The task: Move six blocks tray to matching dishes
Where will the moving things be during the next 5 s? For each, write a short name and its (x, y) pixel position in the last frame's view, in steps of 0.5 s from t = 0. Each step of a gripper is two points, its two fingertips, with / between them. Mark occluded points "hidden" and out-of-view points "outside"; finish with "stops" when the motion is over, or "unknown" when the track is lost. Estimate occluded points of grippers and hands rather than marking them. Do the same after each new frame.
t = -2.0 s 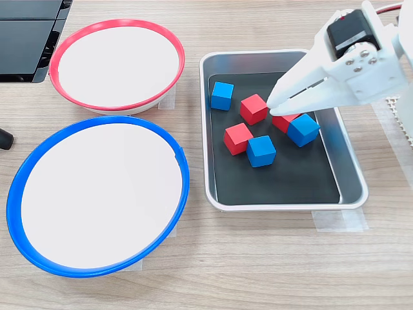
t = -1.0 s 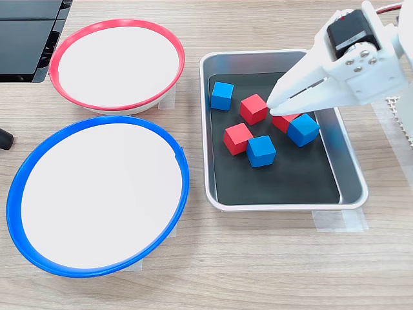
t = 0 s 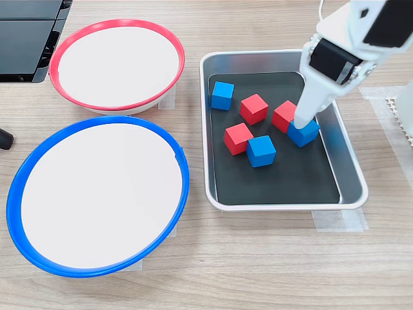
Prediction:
blue cube: (303, 130) (311, 125) (212, 170) (112, 214) (92, 221) (92, 220) (92, 220) (89, 220) (80, 220) stops
blue cube: (261, 151) (261, 151) (261, 151) (261, 151) (261, 151) (272, 148) (256, 151) (140, 177) (108, 194) stops
red cube: (238, 139) (239, 139) (239, 139) (239, 139) (239, 139) (239, 139) (239, 139) (239, 139) (241, 138) (249, 136) (257, 134)
gripper: (316, 113)/(303, 124) (313, 120)/(302, 130) (224, 123)/(214, 126) (141, 174)/(116, 179) (286, 123)/(278, 129) (275, 145)/(249, 159) (280, 137)/(272, 143) (152, 175)/(135, 178) (239, 130)/(238, 130) (247, 123)/(227, 134) (262, 137)/(254, 143)

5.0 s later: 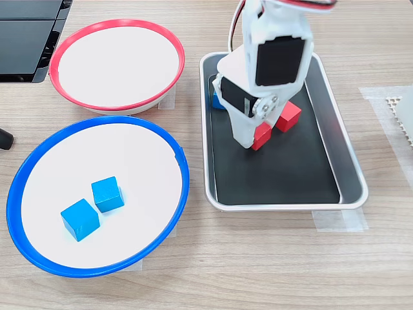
red cube: (257, 134) (170, 78) (124, 71) (117, 81) (117, 81) (115, 81) (106, 81) (103, 81) (103, 81) (101, 79) (99, 76)
red cube: (285, 116) (285, 116) (285, 116) (285, 116) (284, 110) (262, 88) (167, 77) (128, 73) stops
red cube: hidden (254, 109) (254, 109) (254, 109) (254, 109) (254, 109) (254, 109) (256, 106) (261, 101) (208, 96) (117, 90)
gripper: (262, 137)/(254, 143) (168, 56)/(157, 55) (150, 56)/(129, 53) (296, 77)/(286, 86) (298, 112)/(283, 128) (261, 67)/(253, 72) (144, 57)/(119, 58) (260, 68)/(250, 78) (262, 103)/(251, 112) (174, 43)/(165, 45) (154, 63)/(134, 68)

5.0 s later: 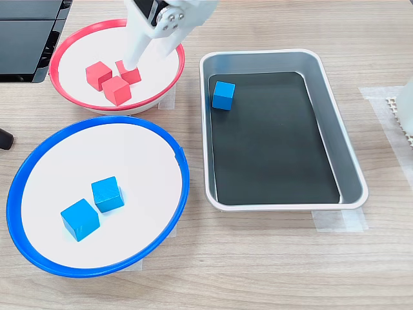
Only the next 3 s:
blue cube: (223, 96) (223, 96) (227, 94) (237, 121) (134, 150) (106, 172) (103, 177)
gripper: (154, 63)/(134, 68) (241, 67)/(231, 91) (228, 89)/(221, 109) (268, 104)/(266, 113) (122, 157)/(106, 154) (192, 126)/(191, 125) (279, 106)/(279, 106)

